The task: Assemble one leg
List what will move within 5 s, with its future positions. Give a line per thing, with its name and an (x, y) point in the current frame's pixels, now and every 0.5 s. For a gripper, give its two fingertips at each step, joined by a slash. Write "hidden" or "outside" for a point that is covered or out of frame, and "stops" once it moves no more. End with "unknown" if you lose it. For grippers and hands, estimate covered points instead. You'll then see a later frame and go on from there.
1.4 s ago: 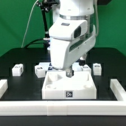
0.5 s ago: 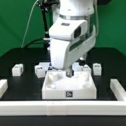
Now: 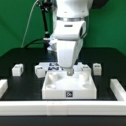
white square tabletop: (69, 85) (69, 85) (69, 85) (69, 85) (69, 85) (69, 86) (70, 86) (71, 87) (80, 90) (92, 93) (91, 93)
gripper: (71, 74)/(75, 65) (71, 74)/(74, 65) (70, 75)/(68, 67) (68, 75)/(68, 67) (71, 77)/(70, 69) (69, 79)/(69, 73) (69, 76)/(69, 76) (69, 76)/(68, 76) (74, 79)/(74, 78) (87, 82)/(87, 82) (87, 82)/(87, 82)

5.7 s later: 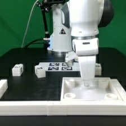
gripper: (87, 86)/(86, 78) (87, 84)/(86, 76) (87, 71)/(88, 65) (84, 71)/(90, 65) (84, 70)/(98, 66) (90, 67)/(107, 66) (91, 66)/(108, 65) (91, 65)/(108, 64) (91, 65)/(107, 63) (92, 65)/(108, 64) (93, 67)/(109, 66)

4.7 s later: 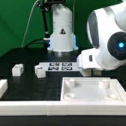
white table leg: (97, 69) (97, 69) (98, 69) (99, 69) (100, 68) (99, 64) (99, 60) (100, 57) (100, 58) (100, 58) (101, 57)
gripper: (93, 66)/(109, 65) (93, 67)/(108, 66) (93, 67)/(108, 66) (92, 67)/(108, 66) (97, 67)/(104, 66) (97, 67)/(104, 66) (95, 56)/(102, 55) (96, 54)/(103, 54) (96, 57)/(103, 57) (96, 57)/(104, 56) (96, 56)/(104, 55)

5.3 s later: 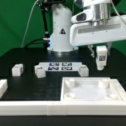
white table leg: (102, 58) (105, 59) (104, 59) (112, 62) (112, 68) (110, 73) (112, 78) (113, 81) (112, 82) (111, 84) (111, 84)
gripper: (97, 57)/(105, 56) (99, 58)/(108, 57) (98, 57)/(107, 56) (105, 63)/(115, 61) (106, 65)/(116, 63) (103, 73)/(113, 71) (104, 77)/(114, 75) (106, 81)/(116, 79) (104, 84)/(114, 82) (101, 85)/(116, 82) (97, 85)/(120, 81)

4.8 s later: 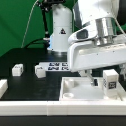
gripper: (97, 85)/(119, 81) (97, 82)/(120, 78) (98, 77)/(121, 73) (99, 77)/(122, 71) (98, 77)/(121, 72) (104, 76)/(115, 73) (105, 75)/(116, 73) (105, 75)/(116, 75) (107, 73)/(116, 75) (107, 73)/(117, 76) (102, 73)/(125, 76)

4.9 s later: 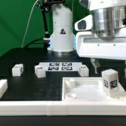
gripper: (102, 73)/(123, 76) (99, 76)/(124, 75) (99, 77)/(123, 74) (106, 76)/(117, 75) (106, 76)/(117, 76) (110, 75)/(117, 77) (114, 75)/(118, 78) (110, 74)/(121, 79) (104, 75)/outside (100, 76)/(125, 77) (100, 77)/(120, 76)

